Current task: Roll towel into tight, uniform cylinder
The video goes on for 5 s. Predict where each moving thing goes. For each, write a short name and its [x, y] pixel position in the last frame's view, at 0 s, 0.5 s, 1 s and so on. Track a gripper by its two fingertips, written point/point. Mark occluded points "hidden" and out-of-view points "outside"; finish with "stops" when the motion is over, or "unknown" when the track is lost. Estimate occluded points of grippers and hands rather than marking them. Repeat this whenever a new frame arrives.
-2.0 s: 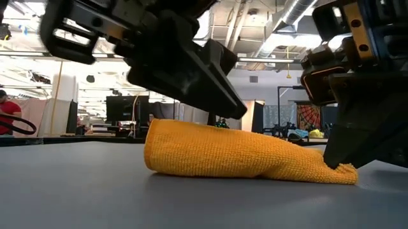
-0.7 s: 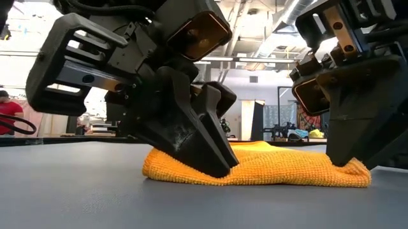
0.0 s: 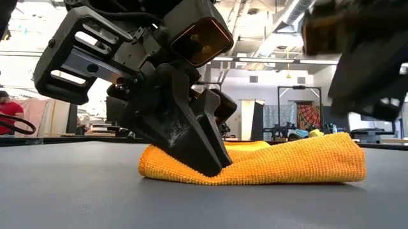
orange microfiber towel: [260, 162] [260, 162] [258, 162] [252, 163] [241, 163] [232, 161] [251, 164] [266, 168] [268, 168] stops
left gripper: [215, 174]/[229, 165] [215, 173]/[229, 164] [215, 173]/[229, 164] [214, 172]/[228, 164] [211, 170]/[224, 162] [200, 162]/[212, 156] [188, 153]/[202, 152] [183, 94]/[193, 93] [170, 84]/[186, 76] [151, 130]/[181, 114] [133, 177]/[177, 151]
right gripper: [338, 111]/[389, 119] [361, 115]/[378, 101] [363, 156]/[328, 149] [375, 170]/[318, 154] [343, 176]/[311, 157] [316, 177]/[305, 159] [342, 182]/[336, 165] [369, 188]/[359, 171] stops

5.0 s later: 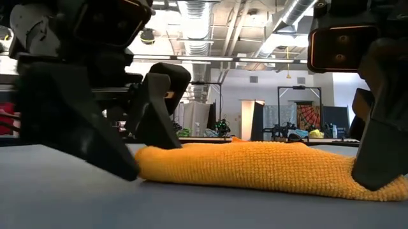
orange microfiber towel: [270, 169] [272, 167] [273, 166] [275, 164] [273, 161] [273, 160] [273, 160] [273, 160] [279, 163] [295, 169] [297, 163]
left gripper: [133, 177]/[177, 151] [151, 164]/[169, 154] [169, 150]/[161, 157] [178, 138]/[163, 152] [184, 116]/[189, 117] [217, 96]/[224, 89] [240, 110]/[247, 101] [239, 111]/[245, 104] [233, 127]/[240, 121] [221, 168]/[231, 160] [217, 167]/[228, 159]
right gripper: [368, 188]/[360, 172] [370, 184]/[364, 171] [372, 180]/[368, 170] [376, 179]/[377, 170] [395, 182]/[391, 173] [394, 182]/[391, 173] [394, 182]/[391, 173] [394, 182]/[391, 173] [393, 182]/[391, 173] [391, 182]/[390, 173] [392, 128]/[377, 111]

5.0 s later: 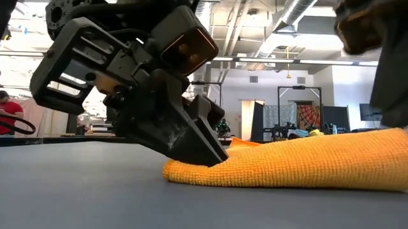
orange microfiber towel: [297, 163] [298, 162] [294, 163] [288, 166] [284, 165] [286, 162] [290, 162] [295, 165] [298, 166] [287, 163] [280, 163]
left gripper: [217, 167]/[228, 159] [215, 164]/[225, 158] [214, 163]/[224, 158] [213, 161]/[223, 157] [206, 132]/[214, 127] [206, 88]/[215, 82] [202, 93]/[222, 87] [197, 167]/[230, 137] [219, 172]/[227, 149] [195, 158]/[211, 146] [187, 156]/[202, 147]
right gripper: [392, 125]/[376, 107] [392, 119]/[365, 115] [394, 138]/[361, 136] [387, 170]/[359, 158] [375, 176]/[359, 162] [392, 175]/[381, 164] [405, 176]/[396, 165] [404, 175]/[395, 165] [403, 175]/[395, 165] [387, 161]/[392, 165] [371, 155]/[385, 163]

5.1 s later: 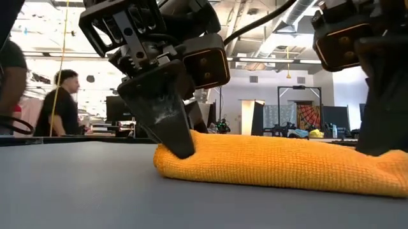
orange microfiber towel: [279, 163] [280, 159] [280, 157] [280, 157] [281, 158] [282, 160] [286, 162] [292, 158] [288, 160] [277, 162] [269, 162]
left gripper: [186, 156]/[201, 147] [153, 150]/[168, 152] [147, 125]/[170, 128] [160, 87]/[195, 85] [190, 111]/[219, 102] [215, 147]/[234, 131] [204, 165]/[214, 142] [201, 168]/[203, 147] [196, 169]/[199, 148] [175, 164]/[187, 148] [173, 164]/[186, 148]
right gripper: [369, 155]/[384, 163] [372, 160]/[387, 166] [374, 162]/[388, 167] [374, 162]/[388, 167] [373, 161]/[387, 167] [371, 161]/[386, 166] [364, 156]/[382, 161] [347, 133]/[365, 137] [375, 135]/[385, 135] [360, 73]/[375, 69] [360, 130]/[356, 104]

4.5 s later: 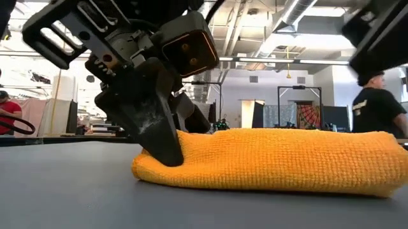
orange microfiber towel: [277, 162] [269, 162] [261, 162] [256, 152] [260, 147] [268, 159] [273, 160] [277, 161] [282, 164] [277, 166] [264, 170]
left gripper: [175, 164]/[187, 148] [173, 164]/[186, 148] [170, 164]/[184, 148] [155, 127]/[173, 119] [133, 101]/[157, 106] [124, 126]/[152, 142] [159, 125]/[179, 134] [195, 124]/[206, 125] [200, 152]/[213, 146] [192, 158]/[205, 153] [172, 122]/[186, 120]
right gripper: [360, 73]/[375, 69] [360, 130]/[356, 104] [359, 188]/[337, 140] [346, 174]/[356, 139] [353, 173]/[365, 138] [357, 174]/[369, 139] [360, 174]/[374, 139] [363, 174]/[379, 140] [362, 175]/[377, 144] [363, 176]/[377, 147] [373, 180]/[382, 154]

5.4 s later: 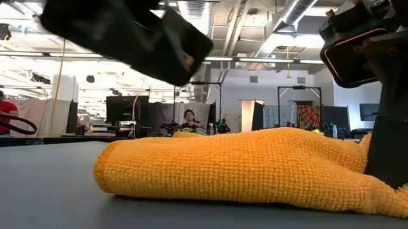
orange microfiber towel: [259, 171] [259, 171] [269, 173] [270, 172] [272, 171] [272, 170] [269, 173] [266, 176] stops
left gripper: [171, 81]/[184, 80] [113, 121]/[162, 118] [156, 178]/[185, 160] [150, 179]/[176, 161] [145, 180]/[167, 163] [140, 181]/[160, 164] stops
right gripper: [384, 187]/[386, 162] [384, 187]/[386, 162] [383, 188]/[385, 162] outside outside outside outside outside [407, 152]/[366, 133] [407, 72]/[365, 72] [407, 116]/[374, 109]

